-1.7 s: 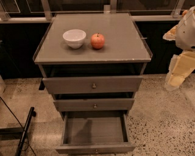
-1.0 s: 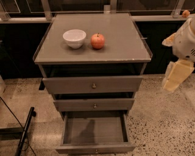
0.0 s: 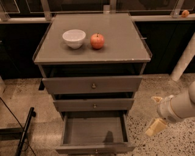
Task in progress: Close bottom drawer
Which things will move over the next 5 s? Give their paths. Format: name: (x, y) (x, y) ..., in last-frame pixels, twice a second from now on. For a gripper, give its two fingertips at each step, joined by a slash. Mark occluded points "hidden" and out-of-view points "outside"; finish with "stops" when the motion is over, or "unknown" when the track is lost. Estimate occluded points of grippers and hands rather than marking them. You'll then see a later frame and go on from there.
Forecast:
white robot gripper with yellow fingers: (152, 98)/(147, 134) (152, 96)/(146, 132) (151, 96)/(145, 132) (138, 102)/(132, 137) (129, 108)/(125, 141) (121, 113)/(122, 145) (112, 119)/(118, 148) (111, 124)/(118, 152) (110, 124)/(117, 152) (111, 125)/(117, 151) (112, 125)/(117, 152)

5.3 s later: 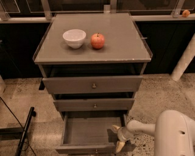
grey wooden drawer with brass knob: (95, 133) (95, 132) (95, 127) (95, 123) stops
white robot gripper with yellow fingers: (113, 126)/(117, 152) (113, 129)/(117, 148) (114, 131)/(115, 139) (114, 129)/(114, 132) (114, 127)/(115, 129) (114, 127)/(114, 129) (112, 126)/(112, 129) (111, 129)/(111, 132) (109, 132)/(110, 134) stops

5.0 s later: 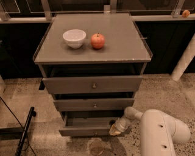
grey wooden drawer with brass knob: (95, 122) (95, 120) (95, 119) (95, 117) stops
white robot gripper with yellow fingers: (110, 132)/(111, 134) (111, 127)/(113, 138) (113, 123)/(116, 141) (114, 120)/(117, 144) (115, 120)/(117, 144) (112, 124)/(114, 138) (112, 127)/(112, 130) (113, 124)/(114, 126) (114, 124)/(114, 126) (114, 122)/(114, 128) (115, 119)/(114, 135)

